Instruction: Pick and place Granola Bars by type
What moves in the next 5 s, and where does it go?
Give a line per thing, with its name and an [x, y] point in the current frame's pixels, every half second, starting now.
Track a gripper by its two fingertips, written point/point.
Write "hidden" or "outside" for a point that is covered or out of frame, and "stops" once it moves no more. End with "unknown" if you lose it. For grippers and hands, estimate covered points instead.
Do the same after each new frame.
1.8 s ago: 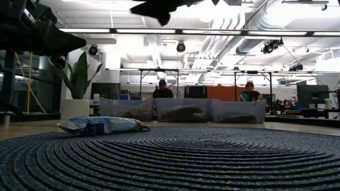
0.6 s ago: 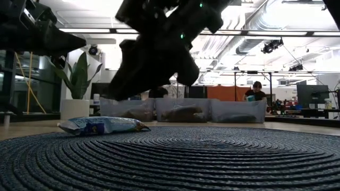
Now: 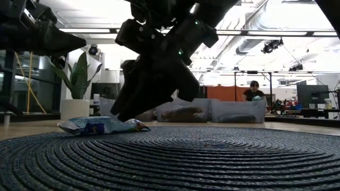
light blue wrapped granola bar: [103, 126] [106, 124] [109, 124] [108, 124] [103, 88] [108, 51] [153, 49] [199, 47] [220, 59] [225, 81] [228, 95]
right gripper: [120, 119]/[113, 112] [130, 125]/[121, 117] [124, 130]/[126, 122] [122, 131]/[125, 125] [123, 98]/[126, 94] [131, 64]/[134, 61] [171, 56]/[173, 54] [210, 49]/[211, 46] [228, 59]/[229, 56] [232, 80]/[232, 78] [234, 94]/[234, 92]

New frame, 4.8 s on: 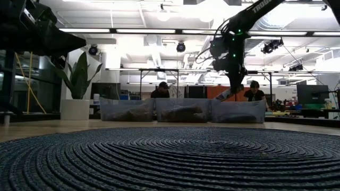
light blue wrapped granola bar: [228, 93] [228, 97] [227, 100] [227, 104] [232, 116] stops
right gripper: [234, 93]/[234, 91] [233, 96]/[234, 94] [233, 99]/[234, 97] [233, 102]/[234, 100] [237, 102]/[234, 100] [239, 103]/[235, 101] [231, 83]/[228, 79] [225, 47]/[223, 43] [227, 13]/[227, 10] outside outside

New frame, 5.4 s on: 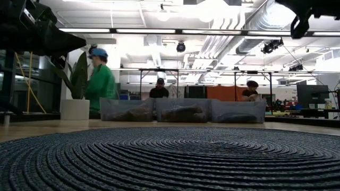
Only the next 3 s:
right gripper: [275, 1]/[277, 0] [275, 1]/[276, 0] [272, 9]/[275, 8] [269, 29]/[272, 28] [268, 46]/[270, 45] stops

